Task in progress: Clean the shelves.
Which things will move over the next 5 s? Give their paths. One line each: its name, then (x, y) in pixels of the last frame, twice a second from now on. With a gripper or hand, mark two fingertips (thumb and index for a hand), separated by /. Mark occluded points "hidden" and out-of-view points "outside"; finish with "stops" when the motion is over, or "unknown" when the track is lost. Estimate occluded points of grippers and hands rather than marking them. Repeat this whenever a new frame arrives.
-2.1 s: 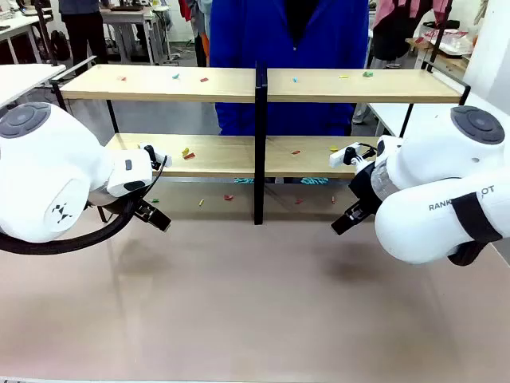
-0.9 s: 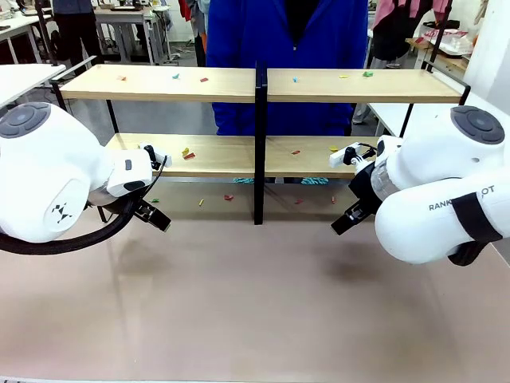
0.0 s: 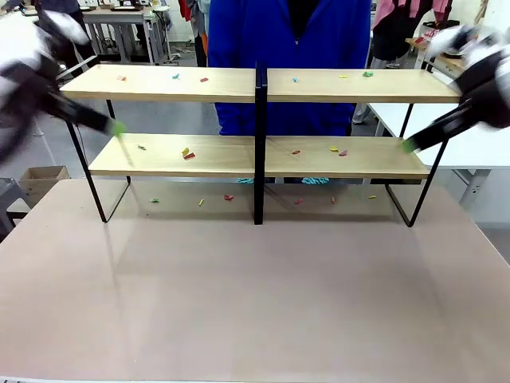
turquoise microfiber duster: (315, 181) (316, 180) (325, 136) (326, 80) (328, 25) (335, 2) (352, 4) (369, 11) (371, 25) stops
hand on the right: outside outside (317, 126)/(324, 136) (326, 74)/(332, 82) (335, 22)/(341, 28) (345, 1)/(351, 6) (344, 11)/(351, 18) (337, 26)/(345, 36) (331, 36)/(341, 45) stops
robot's left gripper: (120, 132)/(90, 117) outside outside outside outside (5, 101)/outside (16, 105)/outside (19, 106)/(1, 92) stops
robot's right gripper: (440, 127)/(406, 145) outside outside outside outside/(479, 82) (472, 80)/(424, 97) (498, 70)/(441, 86) outside/(452, 75) outside/(452, 72) outside/(452, 72) (500, 81)/(448, 85)

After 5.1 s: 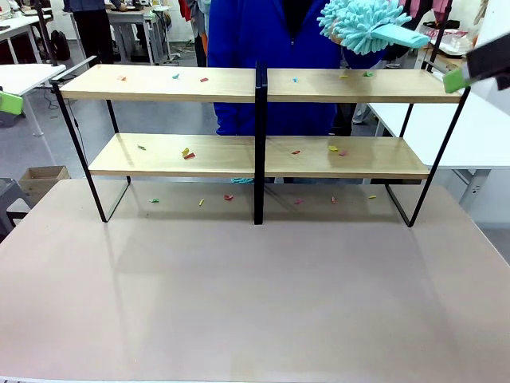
turquoise microfiber duster: (371, 26) (367, 26) (365, 26) (367, 28) (367, 27) (367, 24) (365, 24) (422, 32) (466, 12) hidden (500, 5)
hand on the left: outside outside outside outside outside outside outside outside (237, 180)/(229, 183) (236, 180)/(230, 183) (252, 166)/(246, 170)
hand on the right: (331, 32)/(339, 41) (330, 31)/(338, 41) (330, 30)/(337, 41) (331, 34)/(339, 44) (333, 32)/(340, 42) (331, 24)/(339, 36) outside outside (317, 180)/(324, 184) (327, 180)/(334, 184) (321, 165)/(329, 169)
robot's right gripper: (489, 77)/(444, 70) (481, 58)/(445, 32) (421, 59)/(403, 7) (392, 58)/(376, 14) (386, 51)/(375, 21) (380, 49)/(378, 42) (383, 52)/(380, 46) outside outside outside outside

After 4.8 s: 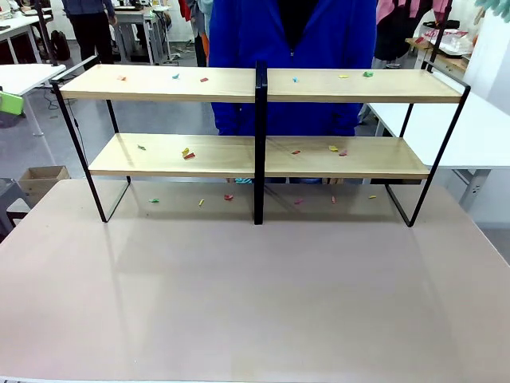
turquoise microfiber duster: (500, 5) (500, 5) (460, 69) (359, 230) (315, 228) (263, 189) (253, 164) (244, 154) (226, 151) (207, 150) (182, 155)
turquoise microfiber duster: (245, 181) hidden hidden (296, 156) (296, 59) (270, 16) (247, 36) (217, 47) (180, 47) (146, 46) (122, 44)
orange paper scrap: (122, 78) (122, 78) (122, 78) (122, 78) (122, 78) (122, 78) (122, 78) (121, 78) (119, 78) (111, 78) (82, 104)
yellow paper scrap: (185, 152) (185, 152) (185, 152) (185, 152) (185, 152) hidden (185, 152) (185, 152) (185, 152) (181, 152) (160, 152)
red paper scrap: (189, 156) (189, 156) (189, 156) (189, 156) (189, 156) hidden (189, 156) (189, 156) (189, 156) (185, 157) (162, 157)
hand on the left: (237, 180)/(231, 183) (273, 145)/(268, 150) (295, 130)/(285, 136) (274, 123)/(269, 129) (258, 49)/(248, 56) (244, 13)/(239, 28) (238, 13)/(231, 24) (223, 17)/(217, 26) (200, 18)/(200, 31) (178, 19)/(182, 35) (158, 19)/(161, 35)
hand on the right: (325, 180)/(332, 184) (316, 142)/(323, 148) (312, 135)/(319, 140) (312, 134)/(317, 140) outside outside outside outside outside outside outside
robot's right gripper: outside outside outside (446, 260)/(446, 265) (414, 247)/(413, 252) (304, 197)/(299, 199) (296, 183)/(291, 184) (275, 189)/(269, 189) (256, 189)/(250, 189) (224, 185)/(218, 185) (203, 185)/(197, 185)

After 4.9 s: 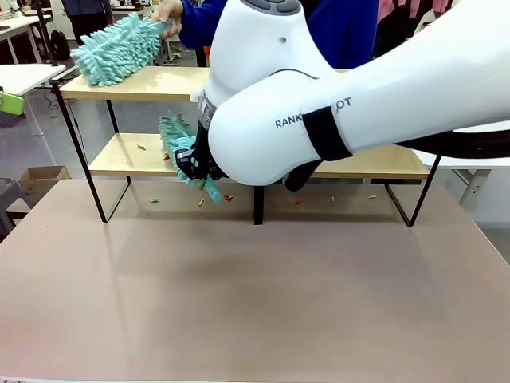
turquoise microfiber duster: (186, 155) (165, 154) (163, 180) (167, 197) (211, 177) (317, 136) (447, 40) hidden hidden (504, 3) (493, 34)
turquoise microfiber duster: (126, 45) (105, 43) (134, 19) (158, 0) hidden hidden hidden hidden hidden (271, 180) (278, 140)
orange paper scrap: (84, 78) (70, 206) stops
green paper scrap: (142, 148) (137, 148) hidden hidden (106, 223) stops
yellow paper scrap: (165, 152) (140, 153) (119, 198) (101, 234) stops
red paper scrap: (167, 157) (143, 157) (136, 200) (130, 235) stops
hand on the left: (162, 20)/(165, 36) (145, 18)/(147, 33) (152, 12)/(155, 26) (172, 33)/(173, 44) (227, 141)/(220, 147) (224, 173)/(217, 177) (227, 180)/(222, 183) (235, 180)/(229, 183) (241, 161)/(235, 166) (246, 138)/(241, 144) (257, 98)/(251, 105)
hand on the right: outside outside outside outside outside (316, 180)/(323, 184) (318, 180)/(325, 184) (317, 180)/(324, 184) (320, 161)/(326, 166) (325, 136)/(329, 144) (327, 136)/(331, 144)
robot's right gripper: (206, 186)/(200, 186) (190, 183)/(184, 184) (182, 185)/(177, 186) (234, 194)/(230, 196) (260, 188)/(257, 189) (391, 161)/(389, 159) outside outside outside outside outside

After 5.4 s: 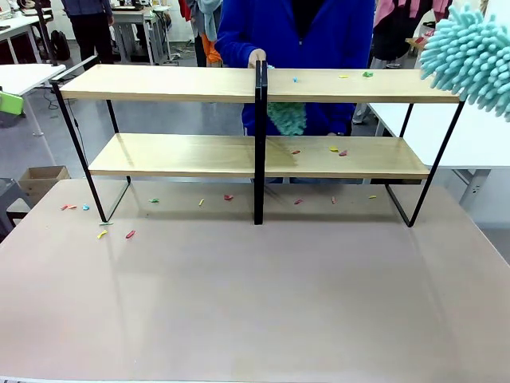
turquoise microfiber duster: (482, 65) (482, 65) (474, 89) (478, 122) (476, 135) (474, 148) (472, 161) (464, 184) (434, 245) (389, 257) (362, 231)
turquoise microfiber duster: (282, 105) (277, 116) (284, 120) (312, 121) (333, 121) (355, 120) (376, 119) (383, 123) (332, 143) (272, 169) hidden
red paper scrap: (296, 152) (296, 152) (299, 152) (328, 155) (350, 169) (372, 183) (394, 198) (411, 209) (411, 209) (411, 209) hidden
yellow paper scrap: (334, 149) (334, 149) (334, 149) (334, 149) (354, 163) (374, 176) (394, 190) (410, 200) stops
pink paper scrap: (343, 153) (343, 153) (343, 153) (343, 153) (361, 169) (378, 185) (396, 200) (410, 213) (410, 213) (410, 213) hidden
hand on the left: (264, 61)/(259, 69) (285, 70)/(278, 75) outside outside outside outside outside (355, 108)/(349, 112) (306, 124)/(299, 129) outside (236, 180)/(229, 183)
hand on the right: (328, 136)/(332, 144) (329, 136)/(333, 144) (331, 135)/(335, 143) (335, 134)/(339, 142) (340, 134)/(344, 142) (345, 134)/(349, 142) (350, 135)/(354, 142) (354, 135)/(358, 142) outside outside outside
robot's right gripper: outside outside outside outside outside outside outside outside outside (469, 300)/(465, 300) (402, 244)/(398, 242)

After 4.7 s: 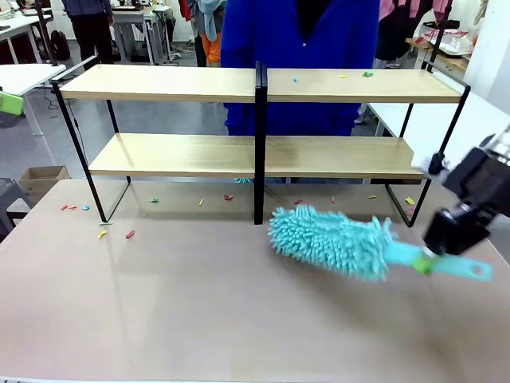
turquoise microfiber duster: (367, 250) (359, 218) (343, 213) (331, 215) (326, 216) (349, 212) (353, 211) (353, 208) (367, 211) (372, 216) (362, 221)
turquoise microfiber duster: (245, 180) hidden hidden hidden (301, 115) (283, 41) (295, 46) (343, 52) (385, 55) (420, 53) (405, 41)
hand on the left: outside (236, 180)/(229, 183) (236, 180)/(228, 183) (261, 142)/(254, 147) (281, 97)/(275, 102) (283, 17)/(276, 22) (299, 19)/(290, 24) (330, 29)/(322, 39) (365, 34)/(358, 45) (388, 33)/(385, 44) (367, 28)/(366, 39)
robot's right gripper: (423, 271)/(419, 270) (403, 245)/(399, 243) (377, 238)/(373, 237) (354, 242)/(350, 240) (354, 244)/(350, 243) (375, 238)/(370, 237) (372, 238)/(367, 237) (362, 234)/(357, 233) (370, 246)/(364, 244) (372, 246)/(366, 243) (348, 251)/(342, 250)

